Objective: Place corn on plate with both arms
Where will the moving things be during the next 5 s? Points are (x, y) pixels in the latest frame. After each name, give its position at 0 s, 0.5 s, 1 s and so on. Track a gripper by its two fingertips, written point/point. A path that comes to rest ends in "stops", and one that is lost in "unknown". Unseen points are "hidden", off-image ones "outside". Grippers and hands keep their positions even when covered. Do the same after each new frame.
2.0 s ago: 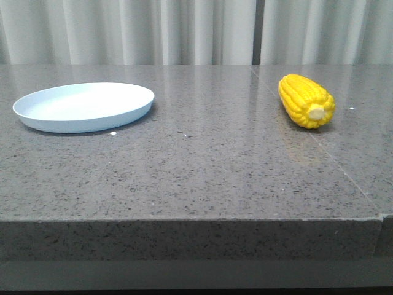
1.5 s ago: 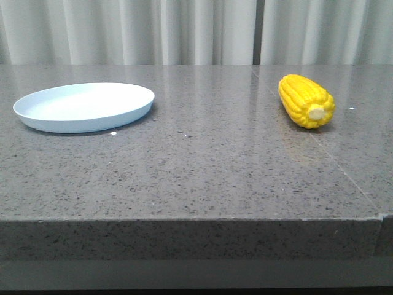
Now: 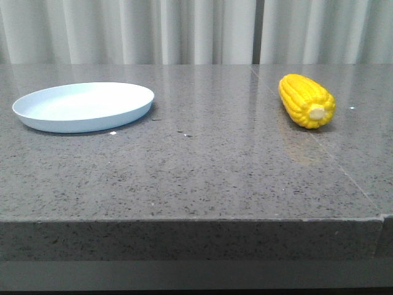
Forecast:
light blue plate: (84, 107) (84, 107) (84, 107) (84, 107) (84, 107) (85, 107) (92, 108) (158, 67) (162, 84) (166, 102) (170, 115)
left gripper: outside outside outside outside outside (58, 110)/(7, 111) (41, 104)/(29, 101) (104, 47)/(92, 42) outside outside outside

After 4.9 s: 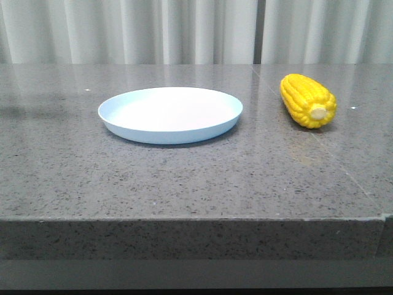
yellow corn cob: (306, 101) (306, 101) (306, 101) (306, 101) (306, 101) (306, 99) (305, 89) (304, 78) (217, 44) (179, 89) (182, 99)
right gripper: outside outside outside outside outside (349, 28)/(385, 23) (319, 48)/(355, 43) (289, 68)/(325, 64) (199, 37)/(235, 33) (163, 62)/(197, 63) (171, 15)/(204, 24)

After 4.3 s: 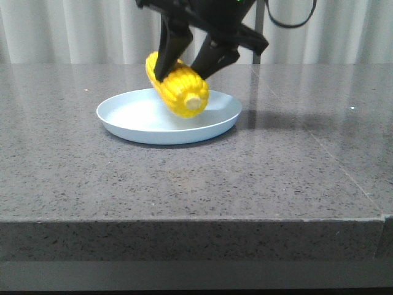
yellow corn cob: (177, 85) (181, 95) (183, 101) stops
right gripper: (160, 80)/(194, 77) (168, 32)/(202, 38) (173, 3)/(206, 15) outside outside outside outside outside outside outside outside

